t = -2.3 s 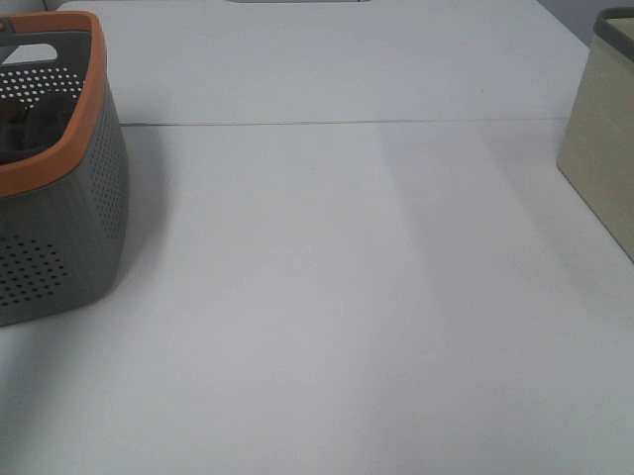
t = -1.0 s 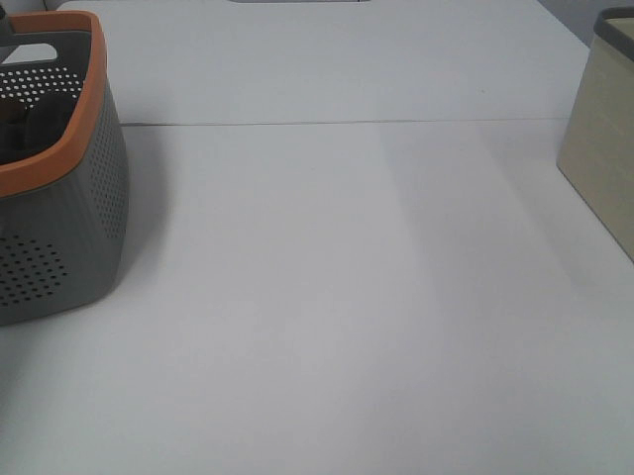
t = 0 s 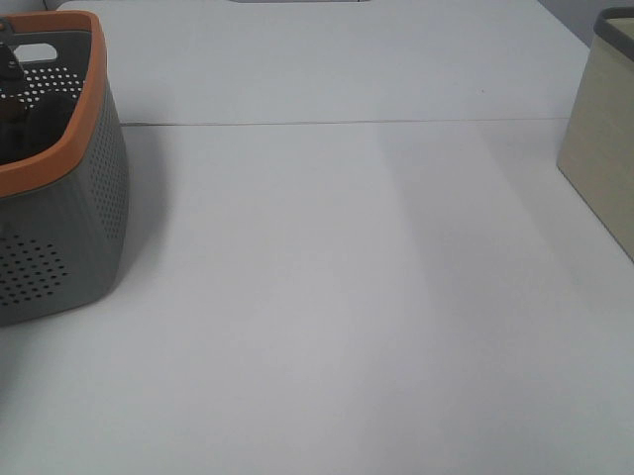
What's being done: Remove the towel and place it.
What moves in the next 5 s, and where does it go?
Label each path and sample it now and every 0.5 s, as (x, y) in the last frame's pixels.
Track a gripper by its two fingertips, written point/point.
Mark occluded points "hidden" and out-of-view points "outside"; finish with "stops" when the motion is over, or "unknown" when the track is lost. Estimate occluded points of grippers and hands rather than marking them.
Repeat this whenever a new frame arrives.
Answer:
dark grey towel: (30, 135) (30, 135) (30, 135) (28, 131) (27, 122) (27, 88) (37, 61) (91, 45) (287, 80) (320, 100) (312, 104)
right gripper: outside outside outside outside outside outside outside outside (530, 85)/(534, 77) (503, 90)/(507, 82) (432, 112)/(459, 86)

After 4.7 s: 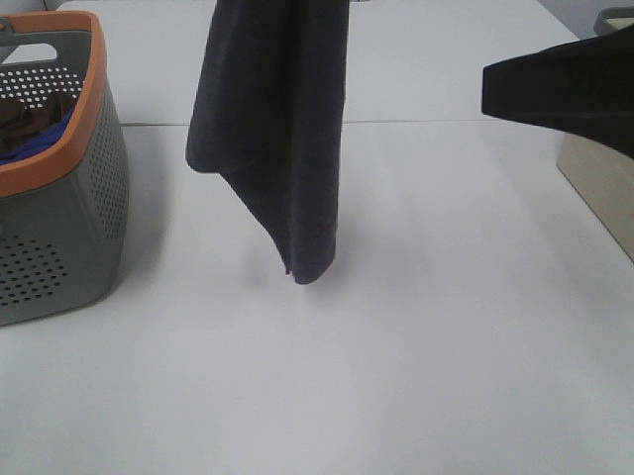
dark grey towel: (277, 101) (343, 107) (321, 95) (316, 97) (328, 99) (318, 90) (307, 111) (297, 133) (293, 129) (326, 128) (385, 126)
right gripper: (482, 94)/(485, 86) (389, 128)/(436, 87) (316, 163)/(380, 108) (272, 164)/(337, 113) (237, 146)/(303, 105) (199, 132)/(268, 101) (209, 195)/(280, 135) (224, 258)/(296, 168) (256, 238)/(305, 172) (292, 240)/(296, 227) (404, 178)/(405, 166)

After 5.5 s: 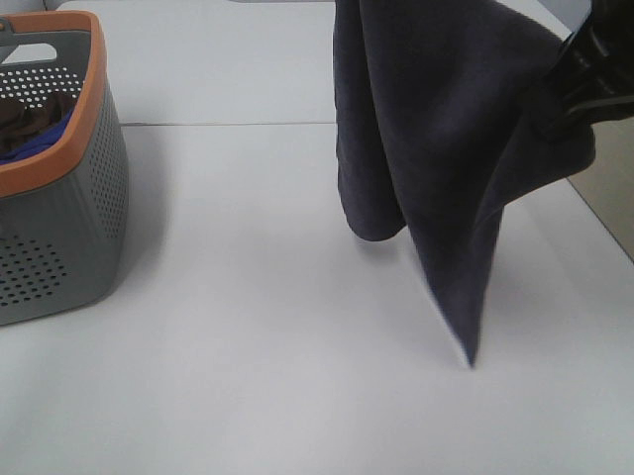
dark grey towel: (448, 124) (412, 101) (359, 64) (348, 55) (360, 59) (366, 96) (368, 153) (369, 187) (371, 206) (366, 223) (368, 238)
left gripper: outside outside outside outside outside outside (280, 135)/(288, 133) (263, 173)/(271, 171) (240, 226)/(248, 225) (221, 260)/(229, 259) (217, 267)/(224, 266)
right gripper: (523, 111)/(521, 101) (529, 59)/(524, 50) (464, 49)/(458, 43) (422, 21)/(417, 15) (438, 17)/(433, 11) (437, 72)/(437, 68) (426, 165)/(431, 166) (454, 227)/(462, 229) (486, 252)/(494, 253) (476, 268)/(485, 268) (452, 280)/(496, 272)

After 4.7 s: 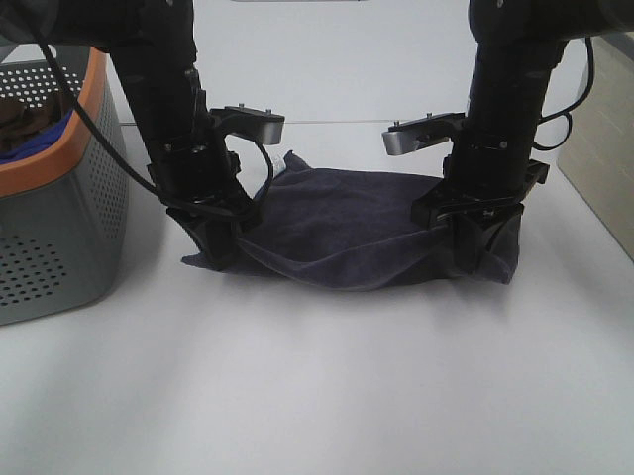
dark grey towel: (363, 228) (371, 243) (365, 256) stops
left gripper: (216, 267)/(224, 266) (217, 266)/(225, 265) (193, 252)/(246, 275) (206, 151)/(275, 167) outside outside outside outside outside outside outside
right gripper: (465, 272)/(474, 272) (445, 284)/(507, 271) (458, 221)/(529, 209) (483, 106)/(566, 98) outside outside outside outside outside outside outside

